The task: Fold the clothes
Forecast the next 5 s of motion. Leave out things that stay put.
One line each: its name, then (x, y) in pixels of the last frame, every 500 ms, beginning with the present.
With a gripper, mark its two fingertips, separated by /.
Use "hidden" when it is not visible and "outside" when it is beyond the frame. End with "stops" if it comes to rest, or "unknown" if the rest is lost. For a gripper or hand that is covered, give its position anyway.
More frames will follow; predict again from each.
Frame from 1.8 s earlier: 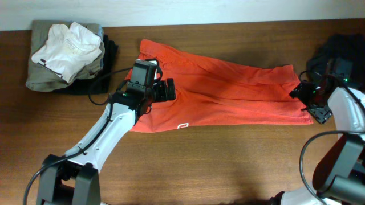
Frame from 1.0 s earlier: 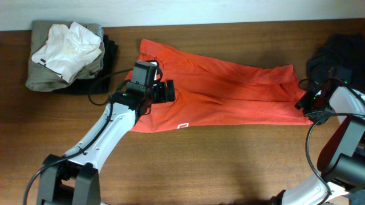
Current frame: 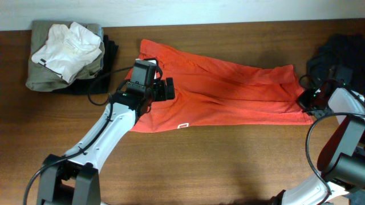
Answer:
robot's left gripper: (145, 87)/(171, 84) (145, 82)/(171, 79) (146, 76)/(170, 74) (142, 38)/(170, 36) (128, 47)/(148, 41) (138, 53)/(156, 48) (144, 50)/(154, 47) (146, 46)/(147, 46) stops
robot's right gripper: (302, 107)/(302, 107) (305, 85)/(305, 86) (302, 71)/(316, 86) (276, 54)/(297, 67) (274, 60)/(296, 72) (273, 63)/(295, 75) (273, 63)/(295, 75) (288, 57)/(313, 69) (274, 66)/(296, 74) (274, 66)/(293, 73) (280, 69)/(290, 72)

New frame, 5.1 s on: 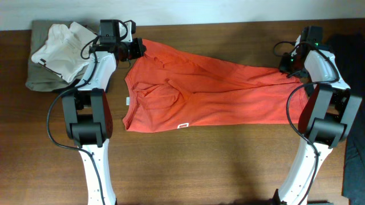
red t-shirt: (206, 92) (206, 92) (207, 93) (209, 97) (210, 100) (209, 101) (209, 101) (208, 101) (200, 99) (184, 96) (182, 96)
robot's left gripper: (146, 48)/(146, 48) (144, 49)/(144, 49) (140, 50)/(140, 50) (132, 73)/(132, 73) (128, 84)/(128, 84) (130, 109)/(131, 108) (132, 86)/(136, 86) (163, 96)/(163, 96) (145, 97)/(145, 97) (117, 98)/(117, 98) (124, 88)/(124, 88)
robot's right gripper: (282, 69)/(290, 71) (288, 66)/(288, 66) (291, 66)/(291, 66) (294, 71)/(294, 71) (309, 77)/(310, 77) (306, 87)/(307, 88) (298, 86)/(304, 90) (275, 94)/(275, 95) (270, 96)/(272, 97) (248, 87)/(254, 88) (247, 85)/(254, 86)

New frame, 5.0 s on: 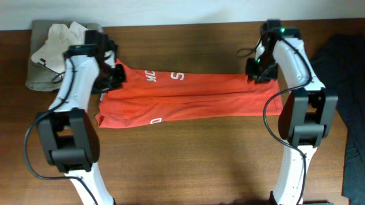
red t-shirt: (181, 96) (186, 96) (174, 99) (174, 99) (175, 99) (181, 98) (177, 97) stops
robot's left gripper: (121, 87)/(121, 87) (129, 100)/(129, 100) (109, 108)/(109, 108) (105, 106)/(120, 99) stops
robot's right gripper: (248, 82)/(254, 83) (258, 96)/(262, 97) (277, 74)/(300, 83) (262, 88)/(280, 97) (249, 95)/(254, 98) (276, 87)/(276, 87) (230, 76)/(230, 76) (200, 85)/(200, 85) (187, 95)/(199, 94) (209, 84)/(219, 84) (201, 99)/(204, 99)

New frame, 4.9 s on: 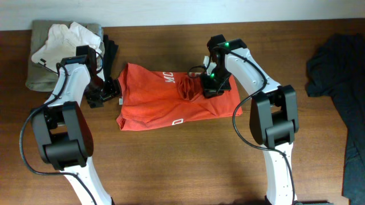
red t-shirt: (175, 97) (175, 97) (175, 97) (175, 97) (172, 97) (159, 98) (155, 97) (165, 96) (173, 98) stops
robot's left gripper: (104, 106)/(121, 98) (104, 108)/(121, 99) (96, 105)/(117, 93) (113, 104)/(131, 93) (133, 101)/(151, 94) (131, 103)/(131, 103) (113, 76)/(113, 76) (162, 75)/(162, 75) (189, 91)/(189, 91) (196, 79)/(209, 80) (163, 75)/(189, 74)
robot's right gripper: (202, 97)/(206, 97) (192, 106)/(194, 105) (240, 71)/(263, 79) (287, 72)/(308, 87) stops

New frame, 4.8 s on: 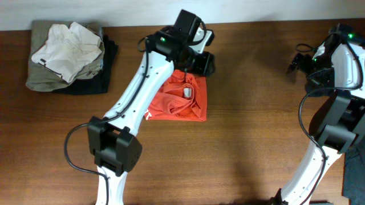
robot's left gripper: (199, 67)/(213, 69) (155, 82)/(180, 78) (168, 81)/(177, 79) (187, 76)/(187, 76) (206, 69)/(208, 69) (206, 68)/(230, 66) (170, 77)/(198, 82) (162, 96)/(187, 103) (179, 105)/(185, 107) (186, 109)/(186, 109) (193, 110)/(209, 117)

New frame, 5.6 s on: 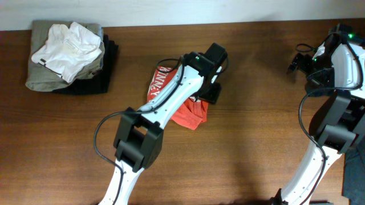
robot's left gripper: (197, 94)/(213, 99) (196, 83)/(210, 86) (208, 79)/(208, 79) (210, 73)/(226, 77) (206, 69)/(220, 74) (212, 83)/(223, 86) (211, 68)/(230, 72) (191, 89)/(207, 92) (206, 106)/(221, 109) (213, 103)/(234, 110) (203, 75)/(226, 81)

